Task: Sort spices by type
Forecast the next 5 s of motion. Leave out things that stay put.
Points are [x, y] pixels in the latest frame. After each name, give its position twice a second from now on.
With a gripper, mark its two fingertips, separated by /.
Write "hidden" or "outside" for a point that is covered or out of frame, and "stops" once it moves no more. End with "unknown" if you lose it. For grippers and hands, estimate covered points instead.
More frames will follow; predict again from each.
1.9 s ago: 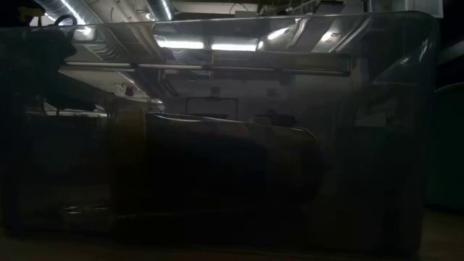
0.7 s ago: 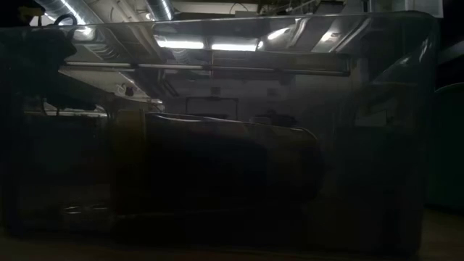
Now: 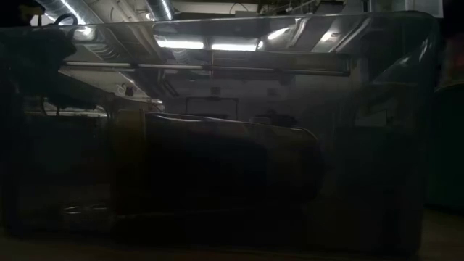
robot's left gripper: [95, 106]/[84, 98] [108, 78]/[100, 64] [108, 78]/[100, 63] [108, 79]/[100, 64] [108, 79]/[100, 64] [108, 78]/[100, 64] [109, 76]/[101, 61] [115, 55]/[106, 38] [135, 48]/[128, 32] [160, 55]/[154, 43] [167, 84]/[160, 77]
robot's right gripper: outside [430, 55]/[454, 73] [410, 88]/[432, 100] [415, 121]/[438, 126] [445, 133]/outside outside outside [433, 53]/[450, 61] [348, 41]/[364, 51] [254, 49]/[267, 61] [218, 87]/[233, 94]

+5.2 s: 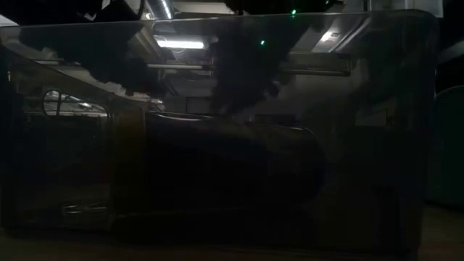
robot's left gripper: [164, 92]/[154, 88] [175, 100]/[166, 97] [160, 128]/[159, 128] [161, 141]/[161, 141] [160, 158]/[160, 158] [157, 163]/[157, 164] [146, 168]/[146, 168] [137, 174]/[137, 174] [133, 169]/[132, 169] [133, 140]/[132, 140] [127, 136]/[126, 136]
robot's right gripper: [211, 106]/[226, 110] [207, 123]/[217, 125] [207, 138]/[211, 139] [207, 140]/[211, 140] [204, 141]/[207, 141] [193, 133]/[196, 135] [188, 131]/[191, 133] [174, 114]/[177, 116] [172, 112]/[175, 115] [173, 115]/[176, 118] [173, 115]/[176, 118]

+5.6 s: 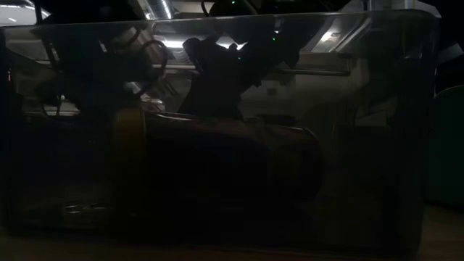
robot's left gripper: [129, 151]/[129, 151] [135, 161]/[135, 161] [123, 153]/[123, 153] [133, 107]/[133, 107] [156, 99]/[145, 97] [181, 88]/[165, 93] [171, 96]/[146, 105] [162, 106]/[135, 112] [170, 101]/[147, 107] [162, 106]/[135, 113] [164, 115]/[136, 124]
robot's right gripper: [172, 114]/[175, 117] [166, 105]/[169, 108] [166, 104]/[169, 108] [190, 52]/[192, 57] outside/[255, 2] [291, 10]/[292, 13] [293, 12]/[294, 15] [293, 12]/[294, 16] [293, 12]/[294, 15] [309, 29]/[310, 32] [300, 42]/[301, 45]

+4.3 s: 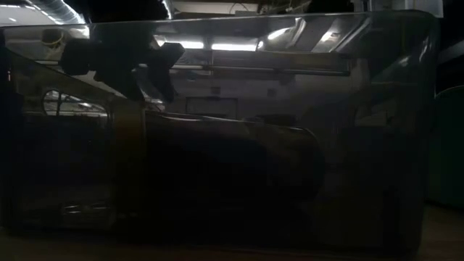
robot's left gripper: [170, 101]/[146, 107] [163, 109]/[135, 117] [171, 111]/[144, 120] [171, 124]/[144, 133] [177, 127]/[152, 136] [176, 126]/[152, 135] [170, 123]/[144, 133] [176, 113]/[150, 123] stops
robot's right gripper: [306, 13]/[307, 16] [302, 39]/[303, 42] [312, 40]/[313, 43] [328, 65]/[329, 68] [327, 67]/[329, 70] [328, 66]/[329, 69] [334, 50]/[334, 53] [343, 65]/[343, 68] [358, 77]/[357, 80] [372, 114]/[372, 117] [389, 138]/[389, 141]

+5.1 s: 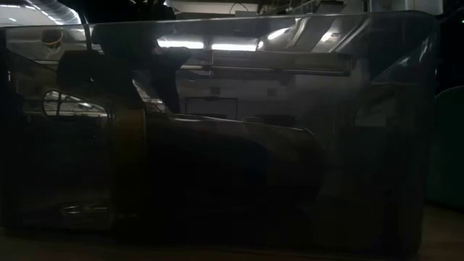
robot's left gripper: [176, 113]/[151, 122] [176, 113]/[151, 123] [179, 112]/[155, 122] [178, 113]/[152, 124] [182, 113]/[148, 128] [189, 114]/[157, 126] [185, 132]/[153, 140] [176, 144]/[154, 149] [178, 133]/[158, 136] [199, 105]/[182, 106] [229, 76]/[218, 74]
robot's right gripper: [388, 137]/[388, 140] [388, 137]/[387, 140] [388, 137]/[387, 139] [388, 137]/[387, 139] [388, 137]/[387, 139] [388, 137]/[387, 139] [388, 137]/[387, 140] [390, 138]/[389, 140] [403, 138]/[401, 141] [392, 133]/[391, 136] [391, 129]/[390, 132]

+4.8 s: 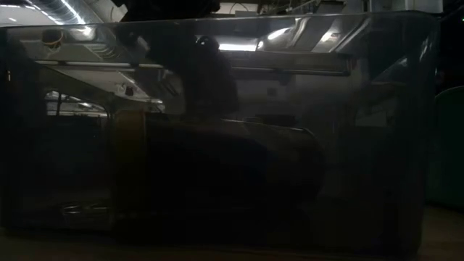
robot's left gripper: [215, 88]/[201, 87] [253, 49]/[248, 42] [289, 33]/[290, 24] [310, 44]/[317, 32] [347, 48]/[359, 34] [363, 76]/[378, 63] [355, 100]/[370, 89] [341, 122]/[355, 114] [337, 126]/[349, 122] stops
robot's right gripper: [391, 133]/[391, 136] [381, 94]/[380, 99] [381, 9]/[376, 16] outside outside outside [407, 4]/[383, 31] [407, 5]/[384, 32] [408, 9]/[385, 35] stops

